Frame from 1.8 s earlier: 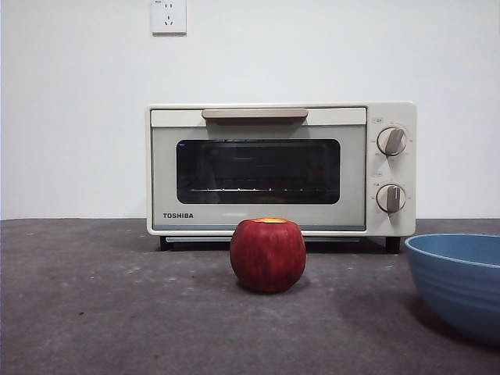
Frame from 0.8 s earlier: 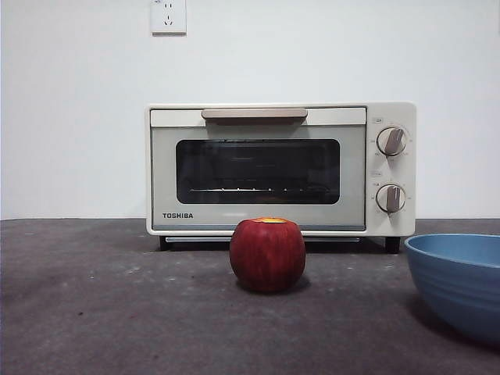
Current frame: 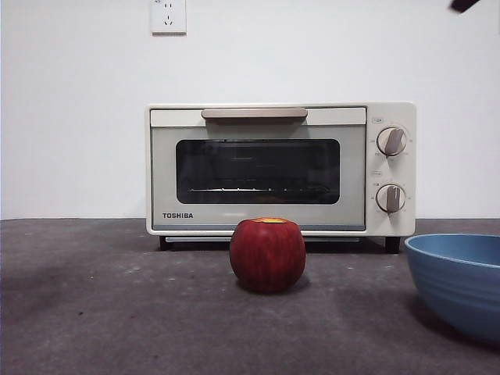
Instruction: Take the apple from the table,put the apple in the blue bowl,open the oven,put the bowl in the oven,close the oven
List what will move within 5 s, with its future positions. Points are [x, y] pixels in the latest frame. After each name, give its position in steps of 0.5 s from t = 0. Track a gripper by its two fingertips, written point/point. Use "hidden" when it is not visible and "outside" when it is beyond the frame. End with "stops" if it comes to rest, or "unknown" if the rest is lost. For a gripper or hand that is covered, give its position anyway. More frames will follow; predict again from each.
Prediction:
red apple: [268, 255] [268, 255] [268, 255] [268, 255] [275, 254] [279, 175] [382, 47] [472, 127] hidden hidden hidden
right gripper: [426, 0]/[455, 10] [299, 100]/[356, 119] [241, 186]/[306, 194] [230, 249]/[300, 239] [238, 264]/[305, 248] [244, 184]/[309, 171] outside [457, 227]/[498, 215] [455, 265]/[498, 253] [446, 292]/[498, 280] [426, 233]/[491, 227]

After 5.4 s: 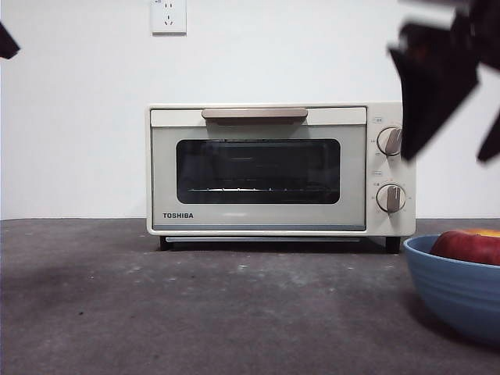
red apple: [484, 278] [484, 278] [484, 278] [484, 278] [484, 278] [484, 278] [484, 278] [484, 278] [484, 278] [484, 278] [423, 198]
blue bowl: [486, 287] [486, 287] [486, 287] [486, 287] [486, 287] [486, 287] [486, 287] [486, 287] [486, 287] [485, 287] [427, 209]
cream oven door with glass window: [259, 169] [259, 169] [259, 169] [259, 169] [259, 170] [258, 178] [257, 209] [256, 242] stops
left gripper: [19, 49]/[9, 58] [154, 37]/[150, 44] [211, 73]/[208, 79] [233, 98]/[230, 103] [254, 112]/[251, 117] [267, 134]/[263, 141] [238, 133]/[233, 141] [161, 36]/[154, 42] [125, 69]/[117, 76] [112, 86]/[103, 93] [115, 84]/[106, 91]
right gripper: [406, 160]/[480, 161] outside outside outside outside outside outside outside outside outside [430, 136]/[442, 136]

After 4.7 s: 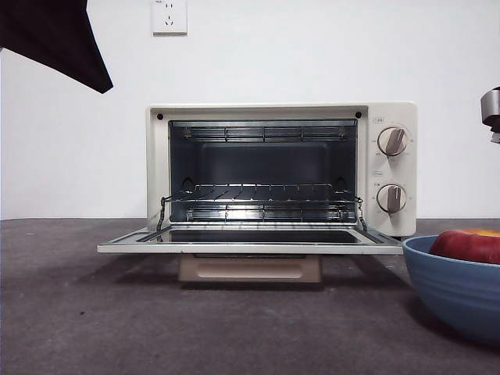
red apple: [483, 278] [371, 130] [313, 154] [297, 161] [283, 167] [283, 167] [283, 167] [283, 167] [283, 166] [282, 156] [281, 157]
blue bowl: [484, 288] [377, 143] [313, 161] [298, 166] [286, 171] [286, 172] [286, 172] [286, 172] [286, 171] [284, 162] [283, 162]
cream oven door with glass window: [256, 242] [256, 242] [256, 242] [256, 242] [256, 242] [256, 242] [256, 242] [256, 242] [256, 239] [259, 201] [259, 174]
left gripper: [112, 86]/[103, 93] [117, 82]/[109, 89] [117, 82]/[109, 89] [117, 82]/[109, 89] [117, 82]/[109, 89] [118, 81]/[109, 88] [119, 82]/[110, 89] [82, 168]/[77, 175] [114, 246]/[110, 253] [144, 217]/[141, 223] [164, 180]/[162, 186]
right gripper: outside [428, 136]/[440, 137] [353, 158]/[361, 161] [334, 164]/[342, 169] [314, 157]/[332, 167] [311, 145]/[335, 157] [320, 117]/[346, 127] [393, 0]/[414, 3] outside outside outside

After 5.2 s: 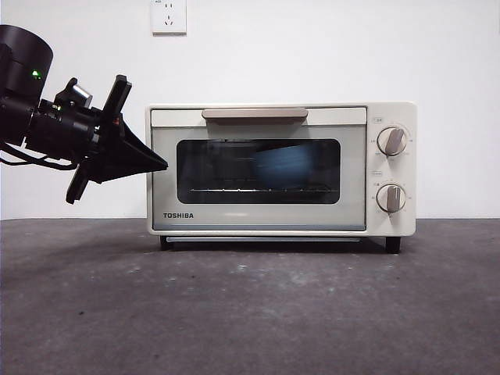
left gripper: [167, 163]/[166, 169] [171, 132]/[168, 138] [152, 73]/[149, 80] [143, 58]/[139, 65] [140, 58]/[136, 65] [79, 34]/[76, 40] [3, 2]/[2, 8] outside outside outside outside
right gripper: outside outside [431, 36]/[454, 48] [435, 41]/[439, 49] [445, 41]/[449, 49] [445, 41]/[449, 49] [445, 41]/[449, 49] [445, 41]/[449, 49] [445, 41]/[449, 49] [445, 40]/[448, 48] outside

